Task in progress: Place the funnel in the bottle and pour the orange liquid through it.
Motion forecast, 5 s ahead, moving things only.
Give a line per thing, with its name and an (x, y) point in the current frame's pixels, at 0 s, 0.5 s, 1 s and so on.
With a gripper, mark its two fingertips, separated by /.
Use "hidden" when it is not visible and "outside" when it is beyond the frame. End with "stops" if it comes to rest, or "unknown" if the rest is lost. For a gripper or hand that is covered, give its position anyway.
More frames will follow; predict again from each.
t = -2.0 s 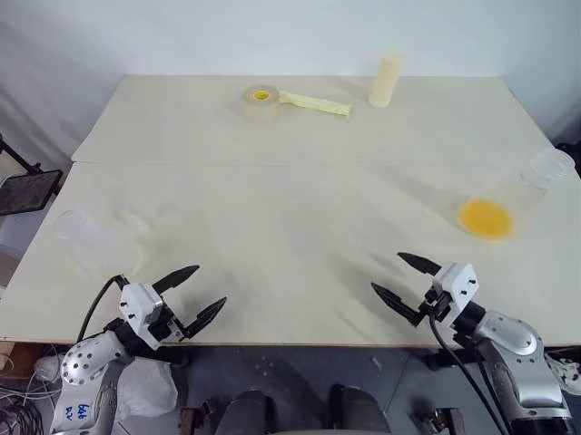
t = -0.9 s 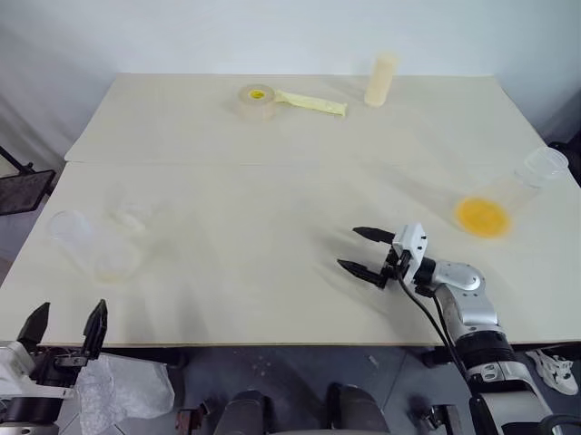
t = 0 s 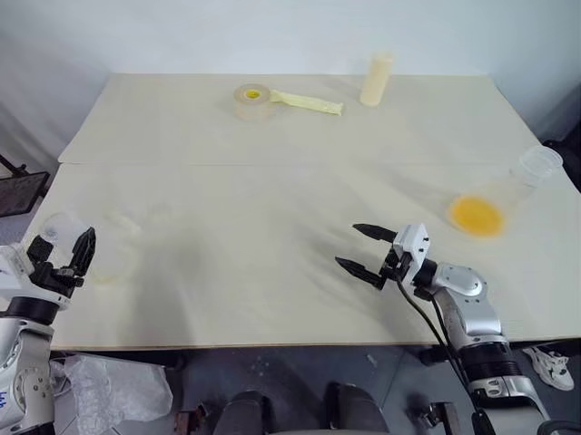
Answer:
small translucent conical bottle: (90, 248) (134, 220) (271, 201) (304, 210) (310, 208) (309, 208) (306, 208) (307, 208) stops
clear plastic funnel: (124, 225) (128, 222) (130, 217) (136, 215) (136, 215) (133, 215) (127, 217) (125, 216) stops
large clear conical flask: (502, 193) (505, 195) (507, 195) (515, 198) (515, 198) (512, 197) (507, 195) (508, 195) stops
left gripper: (47, 231)/(93, 227) (116, 196)/(146, 204) (273, 172)/(290, 190) (310, 181)/(325, 206) (316, 181)/(333, 213) (282, 178)/(300, 210) (211, 170)/(237, 200) (163, 184)/(204, 202) (116, 197)/(170, 204) (95, 203)/(150, 203) (116, 201)/(136, 202)
right gripper: (334, 257)/(352, 226) (343, 252)/(363, 220) (365, 262)/(383, 225) (370, 270)/(392, 235) (370, 271)/(394, 237) (370, 269)/(394, 234) (370, 269)/(393, 233) (367, 267)/(386, 230) (364, 266)/(380, 227) (362, 267)/(377, 229) (364, 273)/(378, 234)

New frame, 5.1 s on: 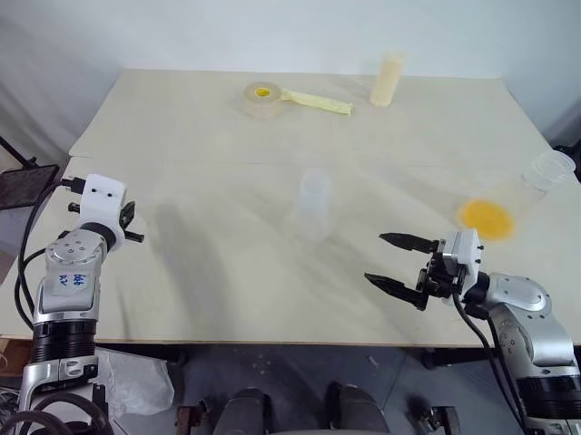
clear plastic funnel: (122, 213) (130, 208) (199, 170) (274, 140) (304, 151) (304, 160) (302, 165) (306, 169) (312, 170) stops
left gripper: (121, 201)/(133, 202) (125, 195)/(136, 197) (198, 160)/(204, 162) (272, 130)/(275, 133) (304, 139)/(305, 141) (303, 152)/(305, 154) (300, 157)/(302, 159) (305, 155)/(307, 160) (308, 137)/(314, 144) (271, 125)/(280, 146) (231, 162)/(243, 204)
right gripper: (364, 274)/(379, 236) (362, 270)/(379, 232) (363, 261)/(382, 223) (364, 252)/(386, 213) (362, 248)/(384, 208) (363, 248)/(386, 207) (362, 248)/(386, 208) (362, 249)/(387, 209) (362, 252)/(389, 212) (372, 248)/(405, 214) (418, 242)/(464, 221)

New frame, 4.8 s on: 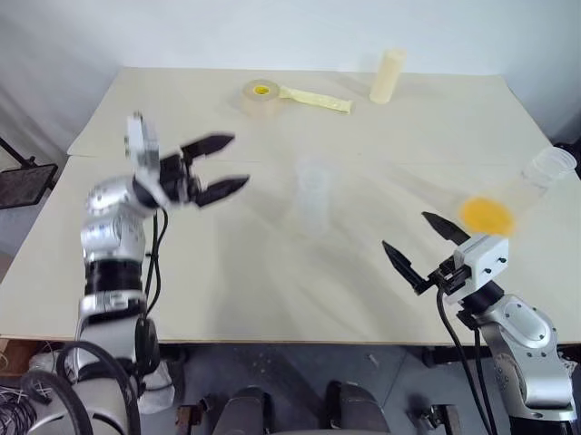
small translucent conical bottle: (310, 205) (311, 205) (310, 205) (305, 205) (302, 206) (298, 207) stops
clear plastic funnel: (313, 170) (316, 170) (314, 170) (310, 170) (307, 170) (301, 171) stops
large clear conical flask: (512, 195) (514, 197) (511, 195) (506, 192) (502, 191) (507, 187) (445, 159) (386, 125) (363, 111) (363, 106) (366, 101)
left gripper: (235, 136)/(250, 178) (225, 201)/(232, 244) (210, 204)/(219, 245) (215, 213)/(224, 256) (220, 217)/(228, 261) (221, 217)/(229, 261) (223, 205)/(232, 250) (209, 185)/(222, 226) (210, 180)/(224, 223) stops
right gripper: (382, 240)/(422, 212) (472, 246)/(527, 234) (497, 227)/(555, 222) (498, 193)/(555, 192) (499, 163)/(552, 164) (507, 151)/(543, 152) (423, 128)/(470, 118) (341, 122)/(369, 89) (310, 135)/(317, 100) (310, 141)/(311, 106) (316, 143)/(312, 107)

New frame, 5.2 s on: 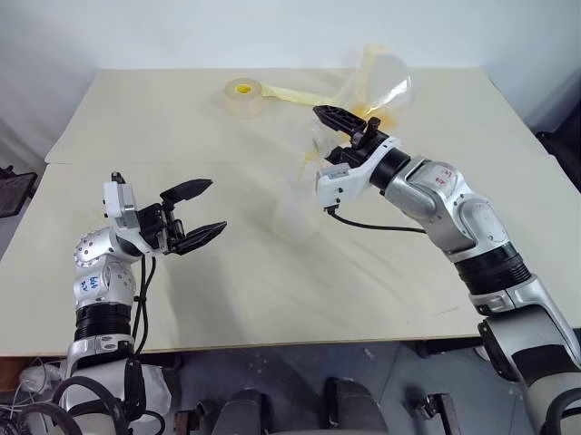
large clear conical flask: (367, 99) (372, 90) (369, 86) (368, 85) (369, 82) (361, 80) (356, 79) (355, 77) (363, 77) (392, 122) (421, 172)
left gripper: (213, 181)/(228, 223) (214, 181)/(228, 222) (215, 181)/(229, 223) (216, 181)/(230, 223) (216, 181)/(230, 223) (217, 178)/(231, 220) (217, 176)/(231, 218) (218, 175)/(232, 218) (219, 173)/(232, 216) (224, 176)/(234, 219) (230, 177)/(237, 219)
right gripper: (318, 144)/(312, 108) (321, 139)/(314, 103) (319, 140)/(310, 105) (319, 140)/(309, 106) (320, 138)/(309, 105) (316, 140)/(304, 109) (312, 143)/(299, 113) (311, 143)/(298, 113) (314, 138)/(304, 104) (363, 107)/(393, 78) (415, 131)/(453, 132)

